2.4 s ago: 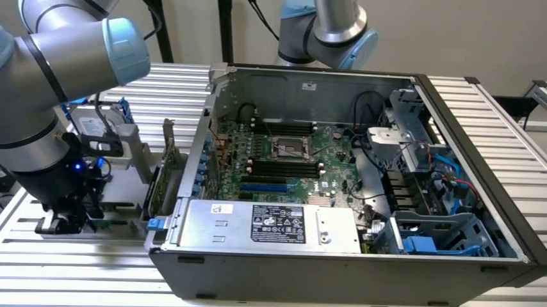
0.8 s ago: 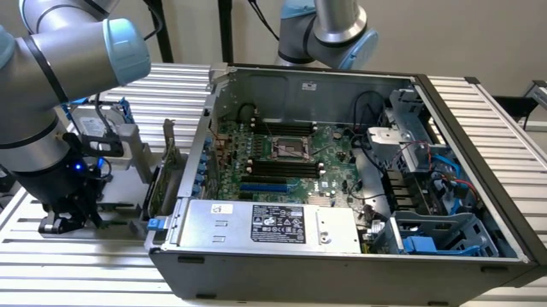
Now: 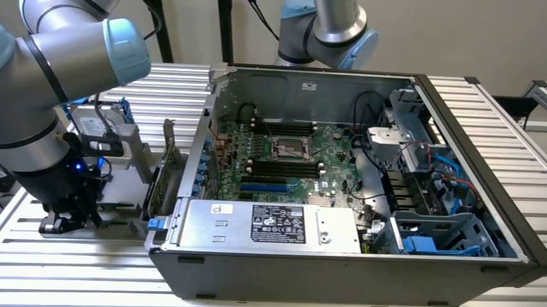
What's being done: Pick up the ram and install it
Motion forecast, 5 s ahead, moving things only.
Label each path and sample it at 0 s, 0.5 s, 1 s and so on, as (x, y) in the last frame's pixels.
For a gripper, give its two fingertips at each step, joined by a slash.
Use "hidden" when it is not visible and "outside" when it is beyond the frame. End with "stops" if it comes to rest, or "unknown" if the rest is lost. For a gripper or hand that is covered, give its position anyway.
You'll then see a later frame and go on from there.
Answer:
green RAM stick: (91, 223) (91, 223) (91, 223) (91, 223) (91, 223) (90, 223) (88, 222) (86, 220) (82, 216) (77, 211) (73, 205)
gripper: (94, 224)/(93, 226) (94, 224)/(93, 226) (94, 224)/(93, 226) (94, 225)/(93, 227) (94, 225)/(93, 227) (93, 224)/(92, 226) (92, 223)/(91, 225) (91, 221)/(90, 223) (88, 217)/(87, 220) (85, 214)/(84, 216) (80, 207)/(79, 209)

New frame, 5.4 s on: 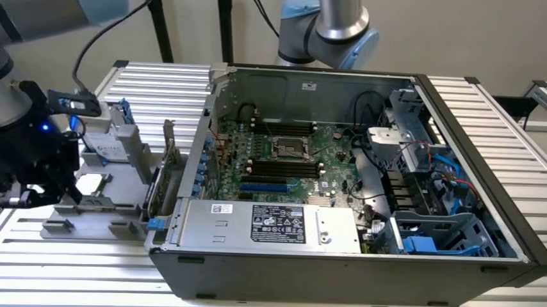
green RAM stick: (69, 201) (66, 190) (64, 180) (65, 171) (67, 161) (76, 155) (93, 153) (111, 152) (129, 152) (147, 151) (165, 151)
gripper: (75, 200)/(74, 202) (72, 192)/(71, 194) (72, 182)/(71, 184) (73, 172)/(72, 174) (75, 161)/(74, 163) (85, 153)/(85, 155) (104, 151)/(103, 154) (122, 150)/(121, 152) (140, 149)/(139, 152) (158, 149)/(157, 151) (176, 149)/(175, 151)

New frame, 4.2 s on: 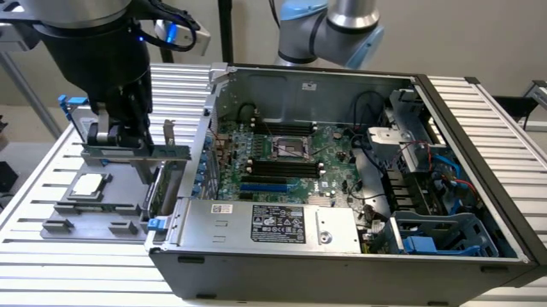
green RAM stick: (137, 152) (154, 151) (172, 150) (189, 149) (206, 148) (223, 147) (240, 146) (250, 139) (259, 133) (265, 126) (272, 119)
gripper: (147, 149)/(146, 151) (165, 149)/(165, 151) (183, 149)/(182, 151) (201, 148)/(200, 150) (218, 147)/(218, 150) (235, 146)/(235, 148) (249, 143)/(249, 146) (259, 139)/(259, 141) (266, 132)/(266, 134) (272, 125)/(272, 126) (278, 118)/(278, 120)

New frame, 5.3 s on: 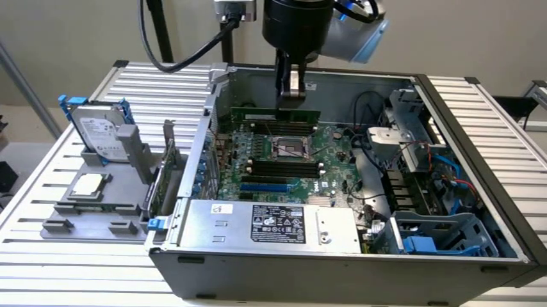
green RAM stick: (276, 115) (283, 114) (287, 113) (288, 113) (288, 113) (288, 113) (288, 111) (287, 111) (288, 113) (289, 115) (289, 120)
gripper: (282, 114)/(282, 116) (290, 112)/(290, 114) (294, 112)/(294, 114) (294, 112)/(294, 114) (294, 112)/(294, 114) (294, 112)/(294, 114) (293, 110)/(293, 112) (292, 107)/(292, 109) (292, 109)/(292, 110) (294, 113)/(294, 115) (294, 117)/(294, 119)

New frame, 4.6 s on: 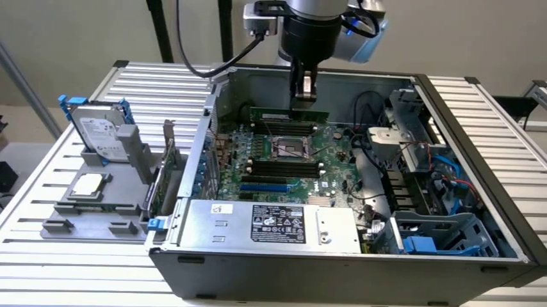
green RAM stick: (289, 115) (289, 121) (289, 126) (289, 132) (289, 136) (288, 140) (288, 143) (288, 146) (288, 150) (287, 153) (287, 156)
gripper: (294, 114)/(294, 115) (294, 118)/(294, 120) (294, 124)/(294, 125) (294, 131)/(294, 132) (293, 135)/(293, 136) (293, 139)/(293, 140) (292, 142)/(292, 144) (292, 145)/(292, 147) (292, 148)/(292, 150) (292, 151)/(292, 152) (291, 154)/(292, 155)

